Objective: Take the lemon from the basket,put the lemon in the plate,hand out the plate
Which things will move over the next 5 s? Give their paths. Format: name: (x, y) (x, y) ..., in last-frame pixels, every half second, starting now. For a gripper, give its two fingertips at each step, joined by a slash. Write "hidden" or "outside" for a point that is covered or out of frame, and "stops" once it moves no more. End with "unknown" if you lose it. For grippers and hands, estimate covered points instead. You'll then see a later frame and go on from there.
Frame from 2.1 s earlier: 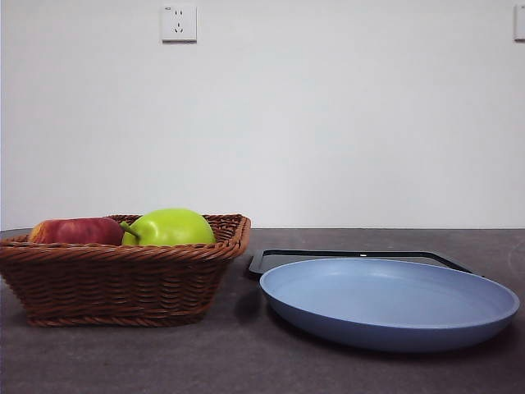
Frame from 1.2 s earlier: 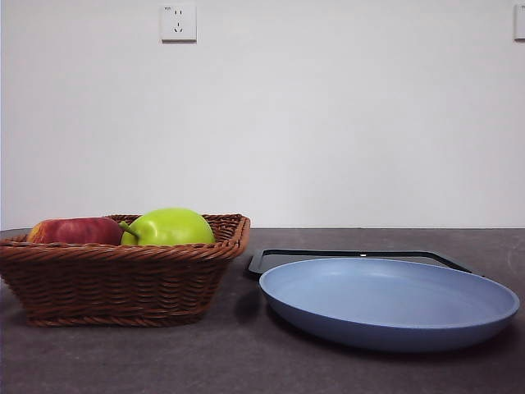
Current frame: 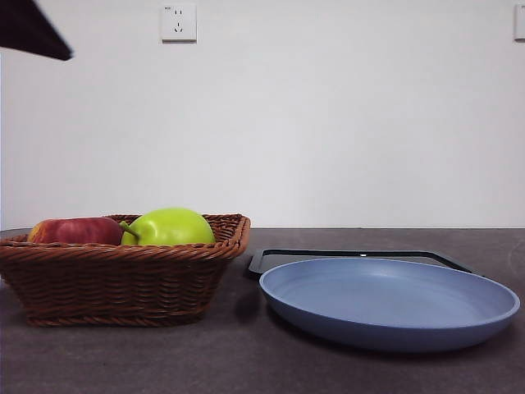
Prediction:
blue plate: (389, 305) (389, 305) (392, 307) (402, 286) (415, 251) (415, 251) (415, 250) (412, 243) (404, 244) (402, 251) (385, 241)
yellow lemon: hidden hidden hidden hidden hidden hidden hidden (286, 93) (381, 182) (388, 219) (375, 211)
left gripper: (67, 59)/(72, 55) (126, 87)/(156, 57) (123, 94)/(163, 54) (128, 132)/(171, 102) (137, 190)/(182, 179) (135, 253)/(180, 245) (157, 220)/(195, 209) (261, 108)/(315, 89) (347, 181)/(414, 178) (338, 168)/(405, 151) (321, 122)/(388, 95)
right gripper: outside (505, 236)/(523, 248) (487, 285)/(515, 296) (502, 273)/(515, 281) (523, 233)/(523, 243) (523, 233)/(523, 243) (523, 232)/(523, 242) (517, 228)/(523, 237) (513, 227)/(523, 237) (515, 231)/(523, 241) (487, 228)/(498, 235)

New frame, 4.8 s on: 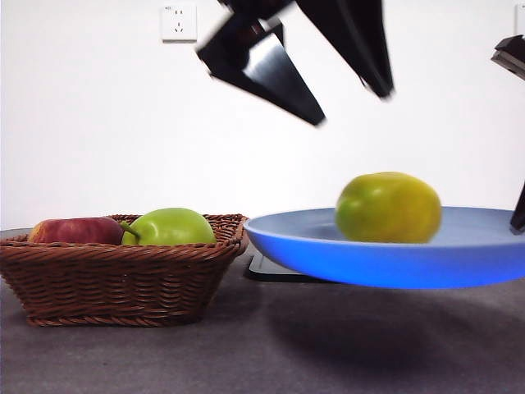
blue plate: (399, 247) (368, 233) (350, 237) (354, 256) stops
yellow lemon: (388, 212) (359, 209) (343, 219) (349, 238) stops
left gripper: (321, 122)/(388, 95) outside outside outside outside (4, 16)/(9, 10) outside outside outside outside outside
right gripper: (514, 231)/(523, 241) (455, 223)/(466, 228) (416, 229)/(430, 235) (409, 215)/(434, 228) (412, 46)/(418, 50) (508, 17)/(512, 21) (514, 16)/(518, 21) stops

